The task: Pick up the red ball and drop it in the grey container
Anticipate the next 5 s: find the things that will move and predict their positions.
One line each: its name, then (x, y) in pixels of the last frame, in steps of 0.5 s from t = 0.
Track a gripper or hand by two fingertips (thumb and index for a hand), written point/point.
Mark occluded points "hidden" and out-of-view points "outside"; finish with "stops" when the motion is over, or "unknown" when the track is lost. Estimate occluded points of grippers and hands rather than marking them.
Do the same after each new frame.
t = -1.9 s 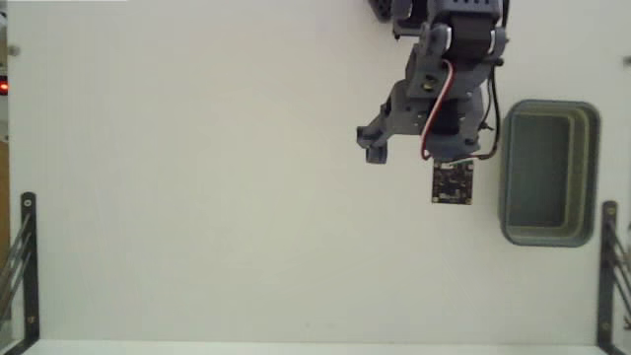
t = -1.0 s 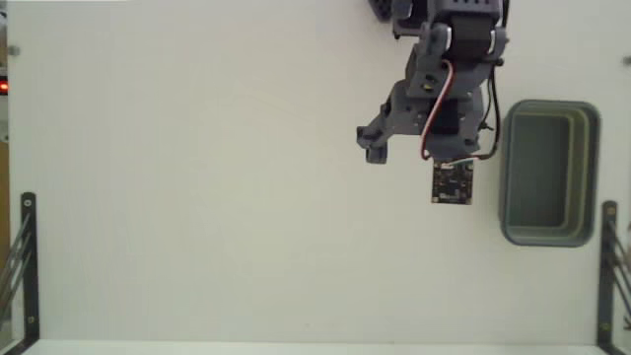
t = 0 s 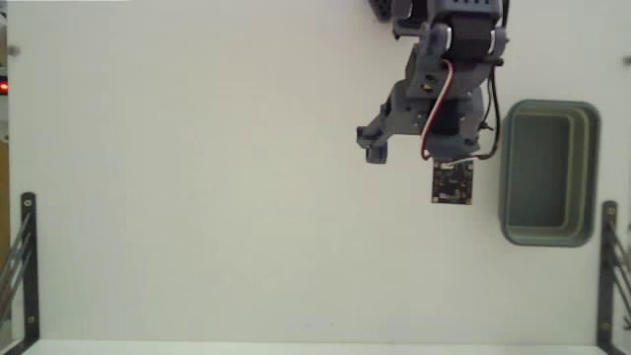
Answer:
red ball: hidden hidden hidden hidden (220, 69) (235, 183) (242, 187) stops
human hand: outside outside outside outside (232, 51)/(204, 93) (247, 166)/(230, 206) (233, 112)/(202, 146) outside outside outside outside

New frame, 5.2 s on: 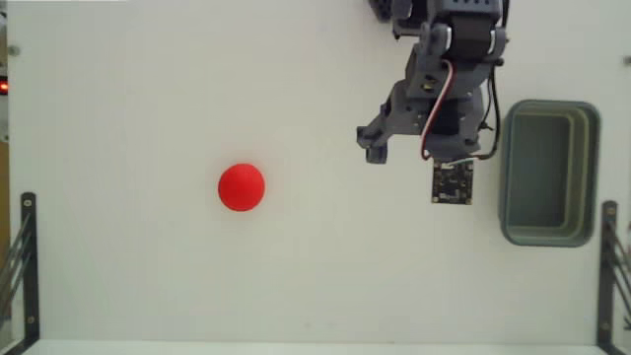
gripper: (428, 152)/(428, 71) (428, 152)/(428, 71) (428, 152)/(428, 71) (428, 152)/(428, 71) (428, 152)/(428, 71) (428, 152)/(428, 71) (428, 152)/(428, 71) (428, 152)/(428, 71) (428, 152)/(428, 71) (420, 151)/(423, 71) (398, 149)/(413, 71)

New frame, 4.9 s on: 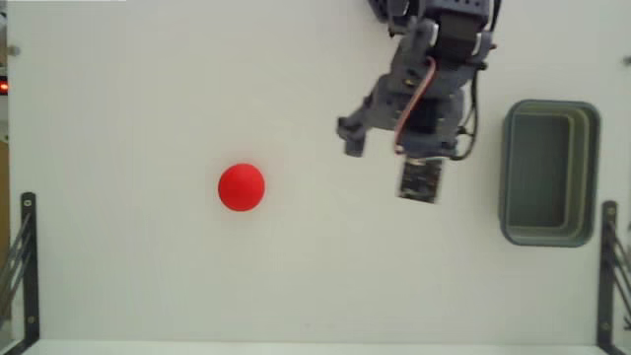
gripper: (404, 150)/(416, 71) (380, 144)/(404, 69) (362, 137)/(395, 67) (344, 129)/(386, 63) (333, 122)/(380, 61) (331, 121)/(379, 60) (326, 117)/(377, 58) (325, 117)/(377, 58) (323, 115)/(375, 58) stops

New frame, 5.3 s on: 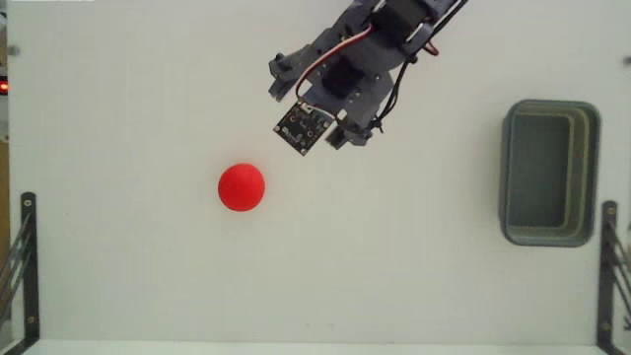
gripper: (320, 113)/(374, 56) (311, 125)/(365, 67) (303, 135)/(358, 76) (296, 144)/(351, 86) (287, 155)/(343, 96) (280, 165)/(335, 105) (273, 173)/(328, 114) (266, 183)/(321, 123) (260, 190)/(316, 130) (257, 188)/(314, 129) (251, 195)/(308, 136)

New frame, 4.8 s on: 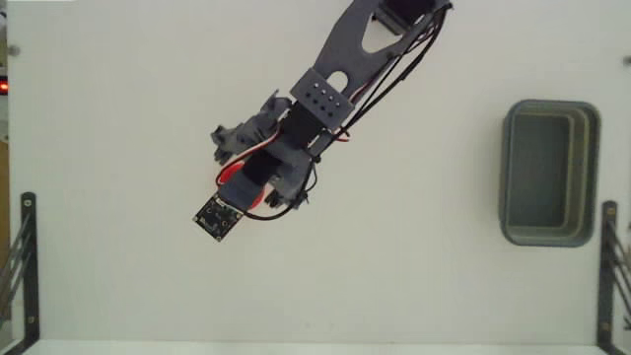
gripper: (254, 191)/(311, 132) (246, 200)/(303, 141) (245, 203)/(301, 144) stops

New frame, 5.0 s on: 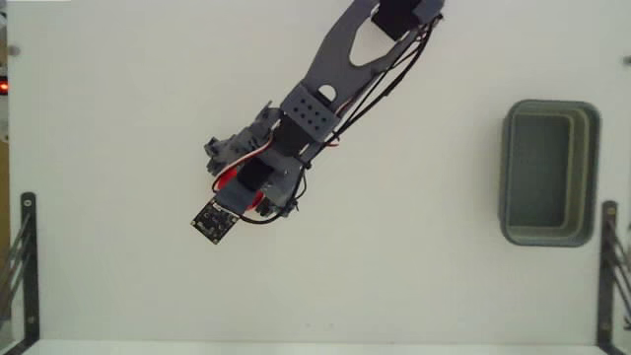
gripper: (245, 202)/(298, 147) (245, 202)/(297, 148) (245, 202)/(295, 150) (245, 202)/(293, 152) (244, 203)/(291, 155) (245, 203)/(288, 158) (244, 204)/(286, 160) (244, 204)/(283, 163) (244, 204)/(281, 166) (244, 204)/(278, 168) (244, 205)/(276, 171)

